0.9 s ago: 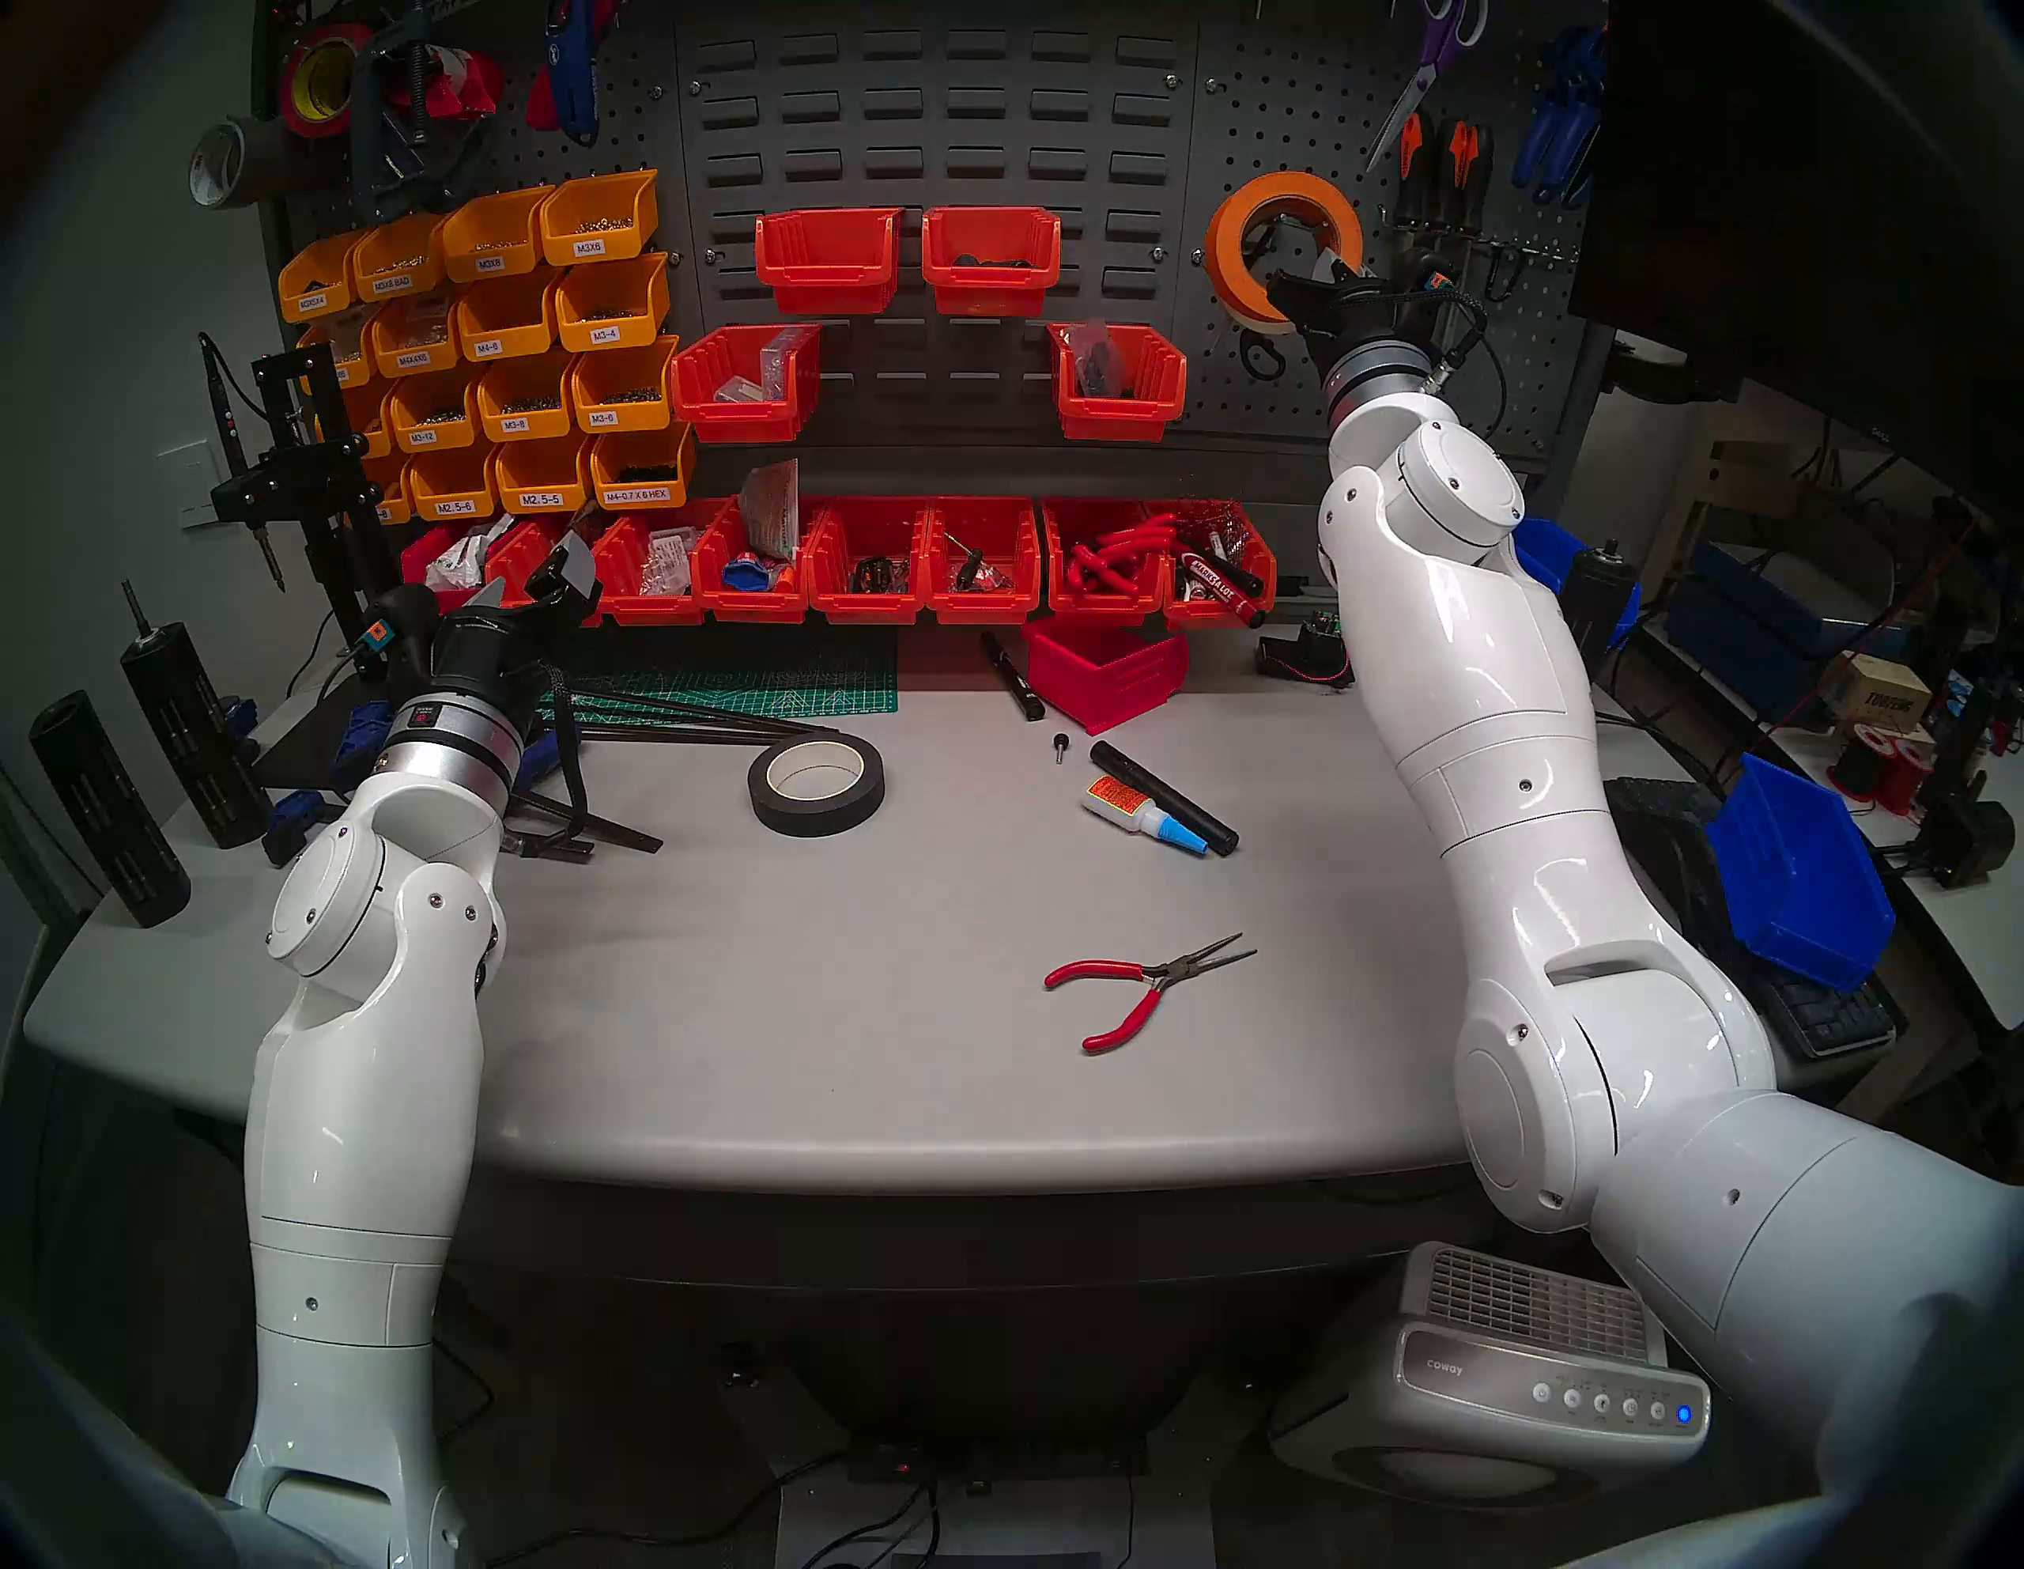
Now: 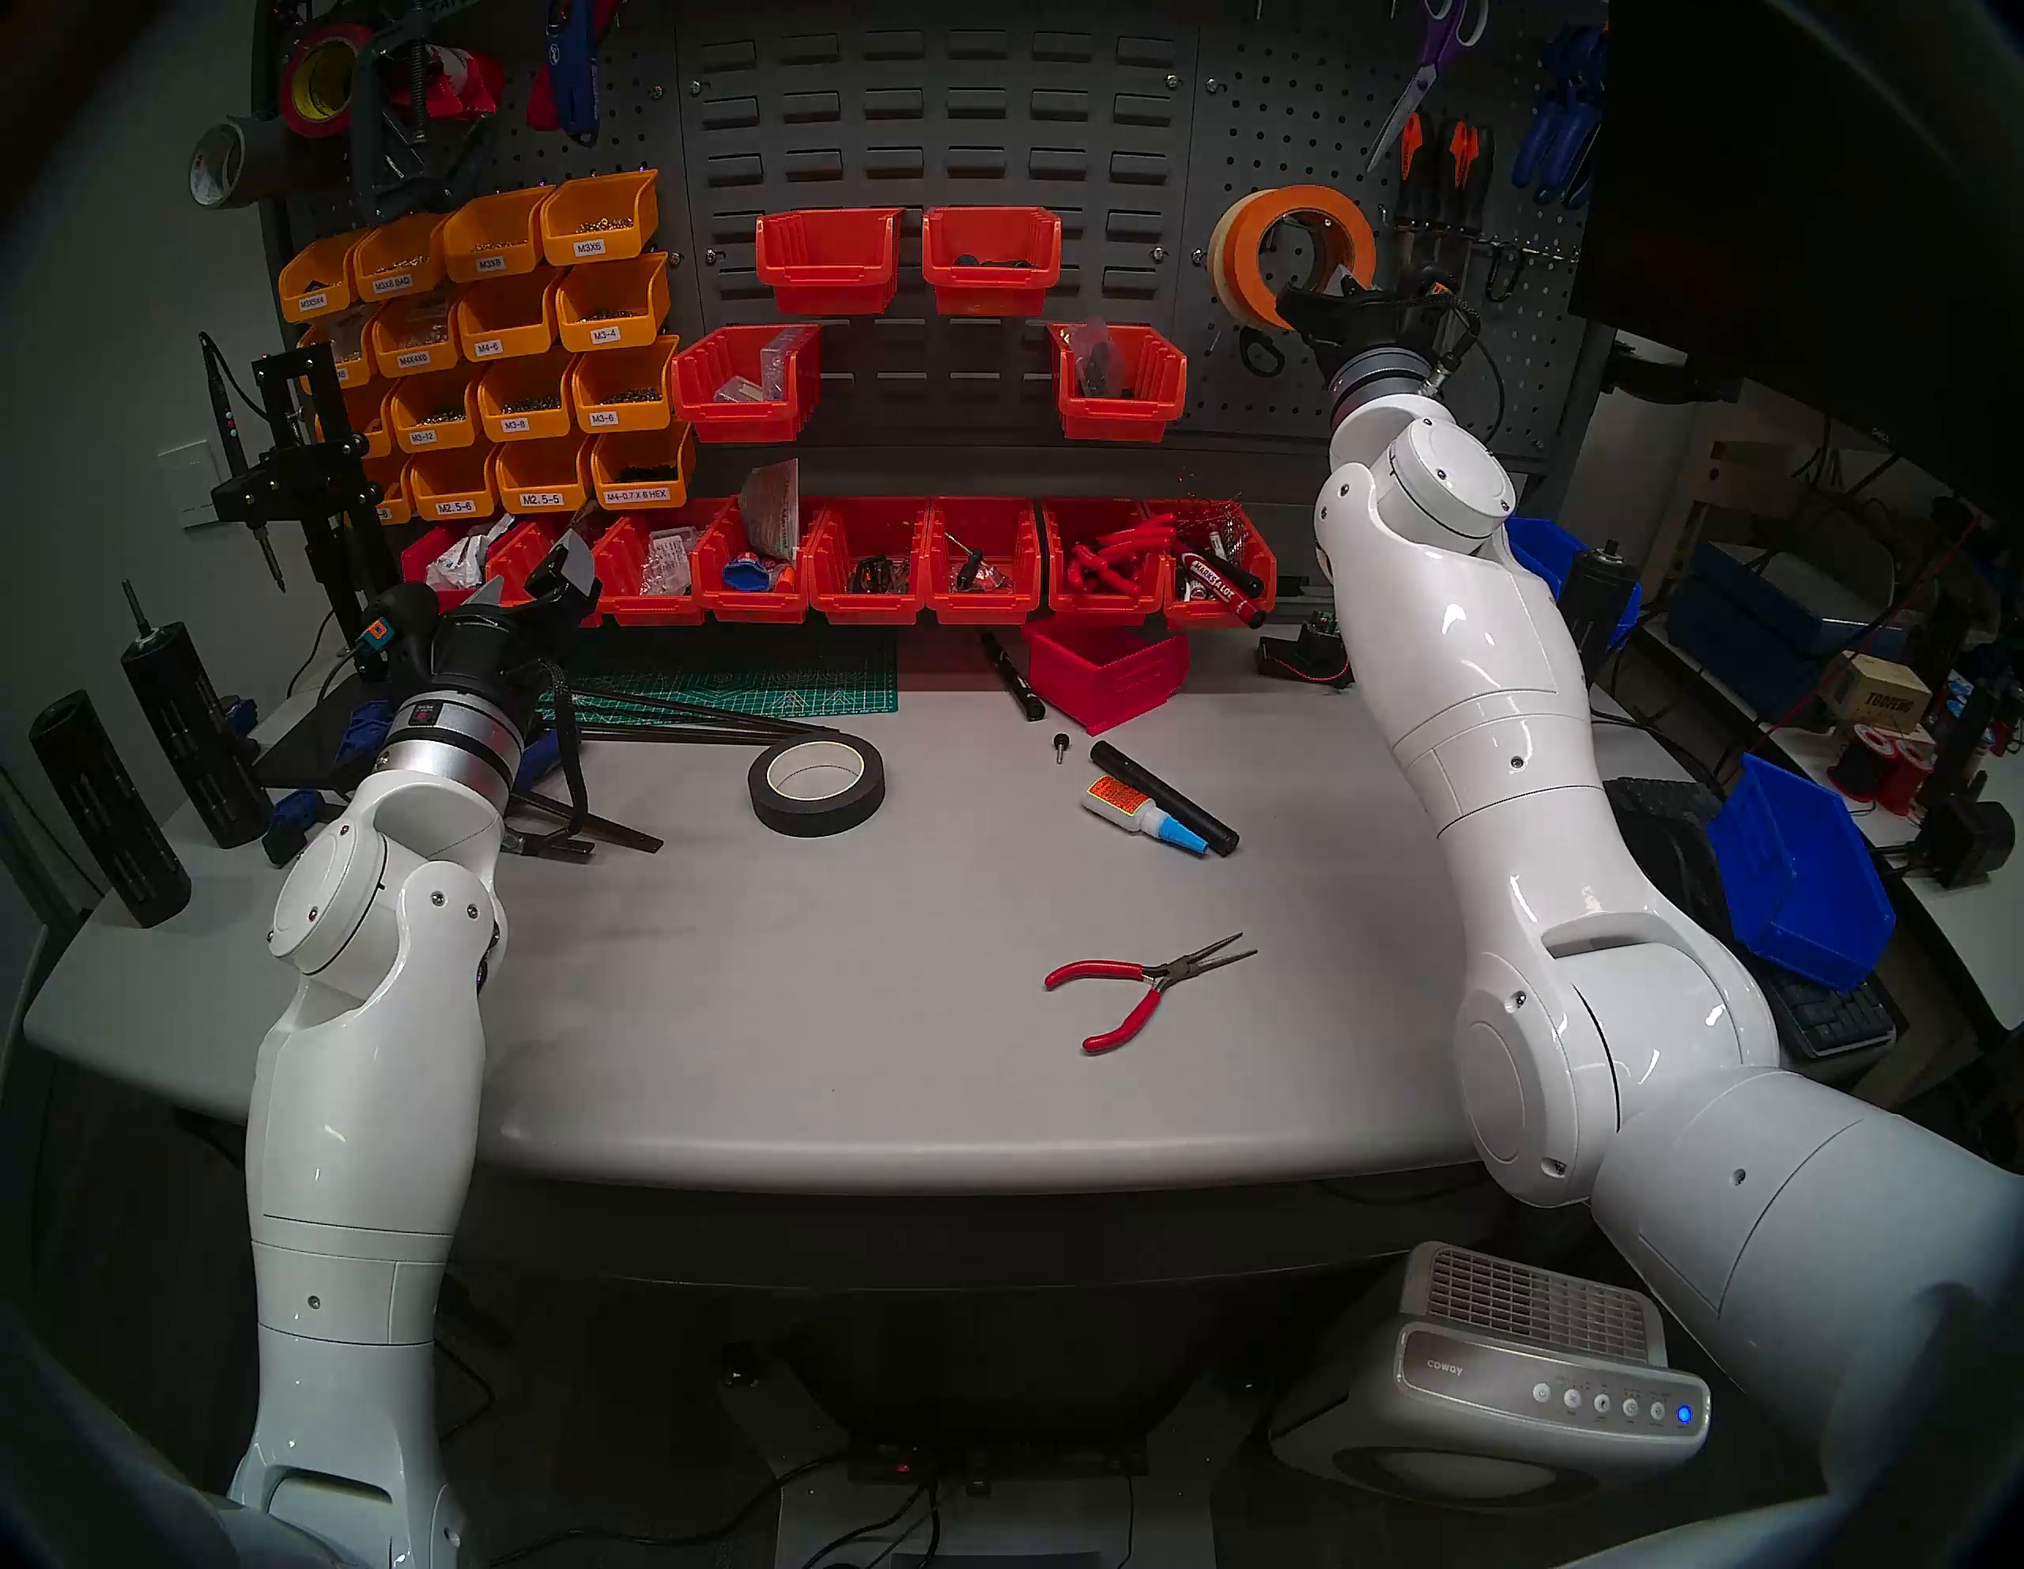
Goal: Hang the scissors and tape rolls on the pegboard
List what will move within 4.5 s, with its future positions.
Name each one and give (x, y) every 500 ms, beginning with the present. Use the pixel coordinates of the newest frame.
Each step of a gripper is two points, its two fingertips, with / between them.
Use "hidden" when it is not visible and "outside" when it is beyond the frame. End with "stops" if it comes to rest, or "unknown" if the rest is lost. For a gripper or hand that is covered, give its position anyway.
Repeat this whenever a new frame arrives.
robot's left gripper: (479, 612)/(553, 566) (480, 613)/(555, 567) (485, 614)/(559, 568) (495, 618)/(569, 572) (524, 610)/(596, 566) (528, 597)/(604, 555) (546, 584)/(627, 550) stops
robot's right gripper: (1360, 287)/(1352, 283) (1367, 289)/(1350, 281) (1406, 318)/(1325, 285) (1401, 330)/(1311, 301) (1319, 338)/(1222, 328) (1286, 418)/(1189, 418) (1215, 512)/(1116, 529) (1275, 589)/(1169, 606) (1333, 676)/(1226, 682) (1335, 704)/(1230, 708)

